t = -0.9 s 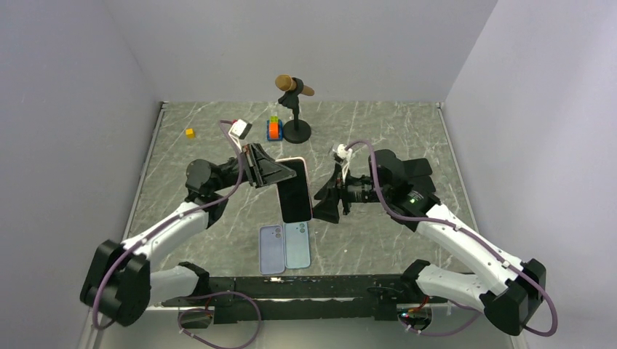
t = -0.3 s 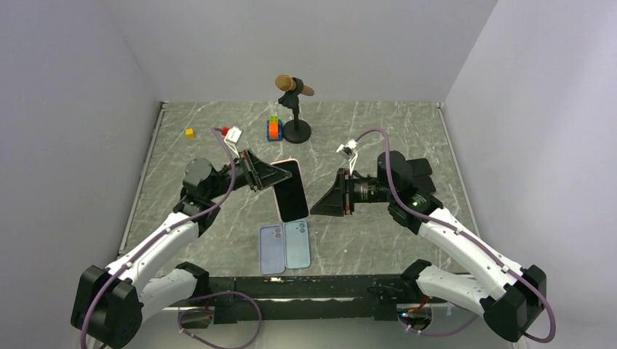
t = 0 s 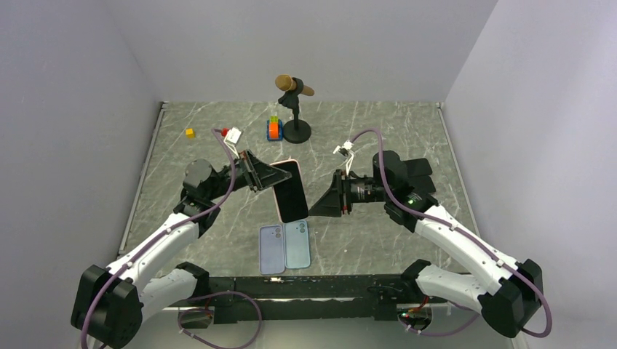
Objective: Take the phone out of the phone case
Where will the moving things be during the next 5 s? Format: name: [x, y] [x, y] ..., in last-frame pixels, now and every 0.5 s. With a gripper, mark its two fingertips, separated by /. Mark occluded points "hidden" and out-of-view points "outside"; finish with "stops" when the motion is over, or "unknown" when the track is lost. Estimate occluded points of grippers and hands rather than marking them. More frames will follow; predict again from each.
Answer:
black phone: [289, 191] [290, 191] [295, 192] [295, 184] [303, 182] [307, 184] [305, 179] [336, 173] [410, 193] [423, 201] [420, 202]
pink phone case: [289, 190] [290, 190] [295, 191] [295, 183] [302, 181] [306, 183] [304, 178] [251, 166] [242, 168] [250, 166] [262, 170]
robot's left gripper: [290, 173]/[291, 173] [291, 173]/[292, 173] [298, 175]/[298, 175] [302, 177]/[303, 181] [299, 190]/[298, 202] [299, 204]/[298, 210] [304, 201]/[304, 203] [252, 180]/[254, 179] [246, 185]/[248, 185] [258, 185]/[259, 185] [267, 188]/[268, 188]
robot's right gripper: [309, 211]/[311, 209] [306, 211]/[308, 209] [299, 205]/[301, 204] [298, 198]/[298, 198] [308, 193]/[308, 193] [313, 197]/[312, 197] [310, 198]/[310, 198] [323, 184]/[324, 184] [412, 197]/[413, 199] [415, 210]/[415, 211] [414, 205]/[415, 206]

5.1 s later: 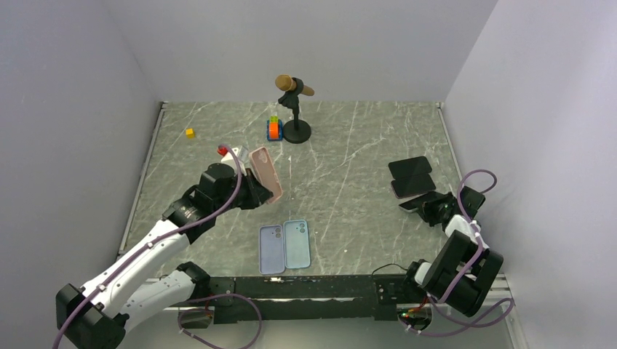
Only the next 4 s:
pink phone case: [266, 174] [272, 179] [279, 186] [276, 203] [248, 232] [250, 246] [248, 249] [247, 253] [246, 255]
robot's left gripper: [270, 193]/[271, 193] [274, 198]/[276, 198] [283, 205]/[284, 205] [277, 219]/[278, 219] [240, 253]/[241, 253] [245, 264]/[247, 264] [249, 269]/[250, 269] [234, 268]/[254, 266] [220, 242]/[250, 236]
robot's right gripper: [415, 203]/[416, 206] [411, 197]/[415, 211] [407, 191]/[417, 213] [358, 183]/[376, 194] [334, 193]/[352, 200] [333, 192]/[351, 199] [331, 193]/[350, 199] [331, 194]/[349, 200] [335, 195]/[355, 200]

